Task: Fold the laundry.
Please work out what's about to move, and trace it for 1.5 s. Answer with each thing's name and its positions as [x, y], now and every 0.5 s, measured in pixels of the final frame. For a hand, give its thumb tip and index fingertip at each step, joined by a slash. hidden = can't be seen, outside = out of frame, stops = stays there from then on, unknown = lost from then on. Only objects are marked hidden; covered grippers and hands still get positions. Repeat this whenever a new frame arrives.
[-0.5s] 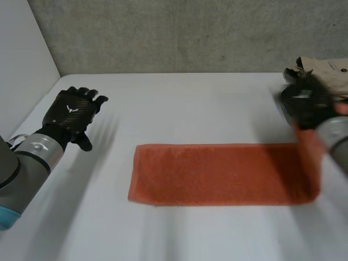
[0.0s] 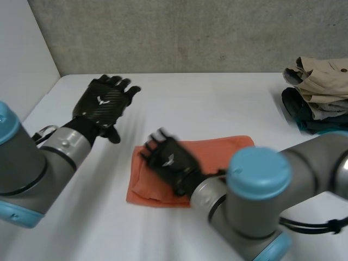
orange towel: [191, 171] [188, 175] [184, 177] [179, 177]
left robot hand: [117, 141]/[139, 88] [129, 140]/[152, 86] [140, 157]/[158, 104] [150, 187]/[159, 136]
right robot hand: [178, 194]/[141, 154] [202, 158]/[184, 136] [210, 158]/[198, 135] [208, 182]/[194, 143]

